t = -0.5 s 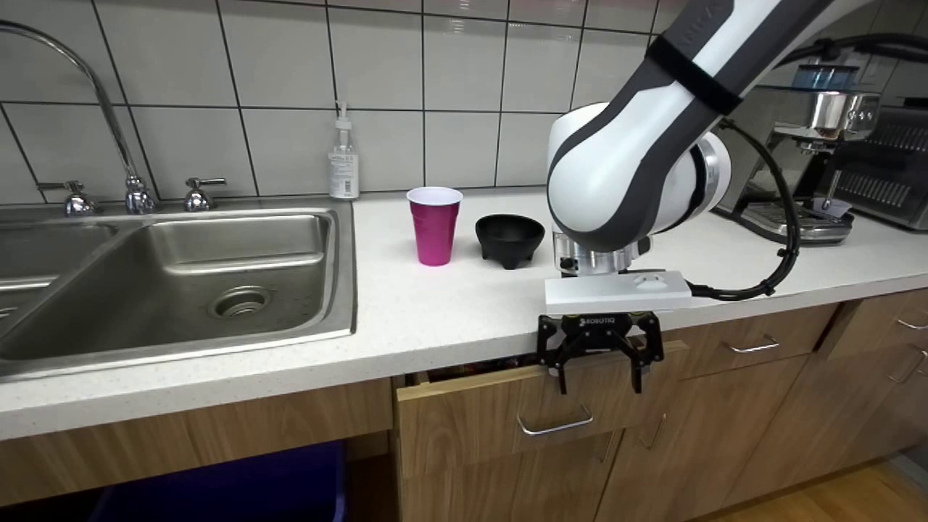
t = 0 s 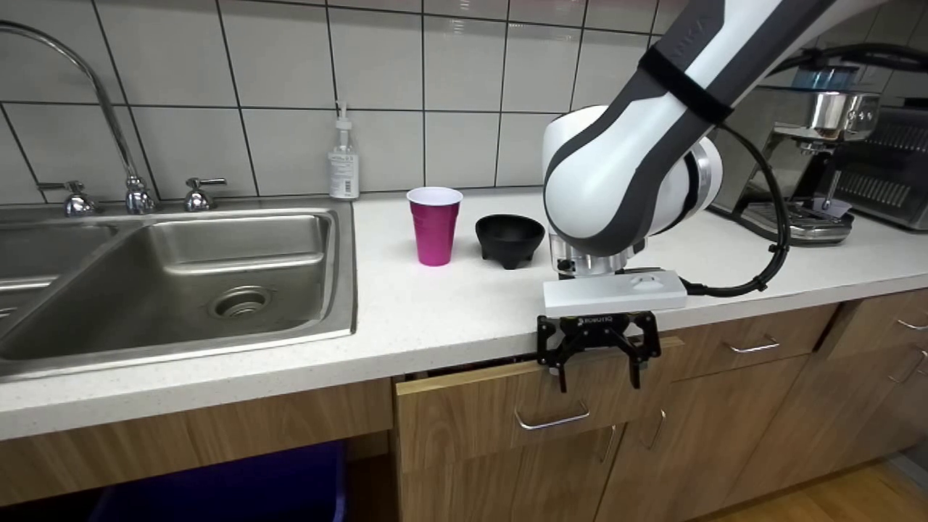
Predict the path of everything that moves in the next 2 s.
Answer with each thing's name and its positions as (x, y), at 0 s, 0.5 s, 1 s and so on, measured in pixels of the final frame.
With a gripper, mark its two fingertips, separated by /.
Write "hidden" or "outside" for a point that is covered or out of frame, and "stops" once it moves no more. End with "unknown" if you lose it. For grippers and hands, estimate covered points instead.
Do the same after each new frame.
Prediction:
gripper: (632, 386)/(566, 390) (631, 385)/(565, 389) (624, 386)/(559, 386) (620, 373)/(555, 369) (640, 356)/(571, 350)

